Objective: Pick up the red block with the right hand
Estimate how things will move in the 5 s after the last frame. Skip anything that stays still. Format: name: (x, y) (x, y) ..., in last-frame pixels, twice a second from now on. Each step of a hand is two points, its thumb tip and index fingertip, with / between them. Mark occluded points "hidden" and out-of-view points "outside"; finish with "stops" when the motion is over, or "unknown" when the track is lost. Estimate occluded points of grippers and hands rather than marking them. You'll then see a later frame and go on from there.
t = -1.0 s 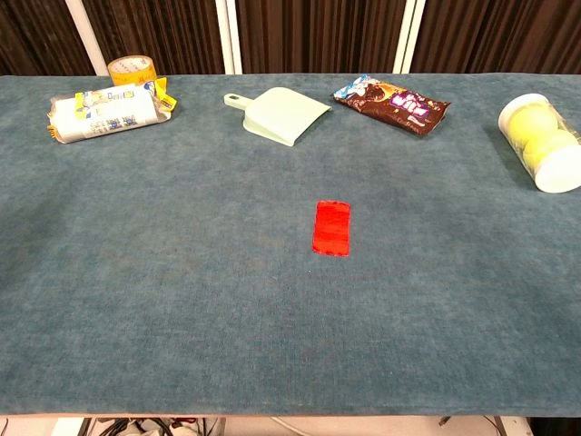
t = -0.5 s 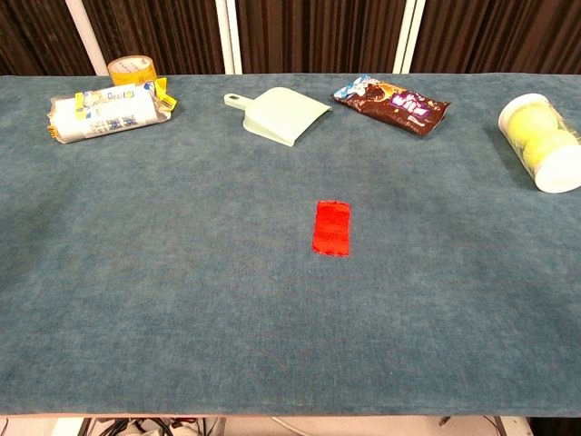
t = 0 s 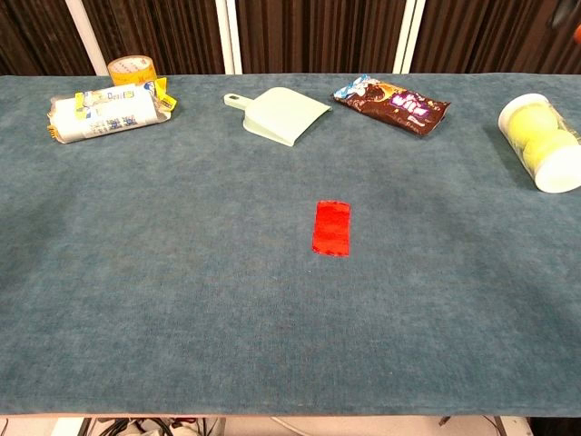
right robot hand with orange fingertips: outside (488, 81)/(450, 19) (401, 162)/(386, 146) (361, 203)/(358, 193) (351, 204)/(350, 195) (347, 208)/(346, 200) (345, 210)/(345, 201) (340, 210)/(340, 203) (336, 211)/(337, 203) (332, 208)/(334, 203) (318, 209)/(319, 204)

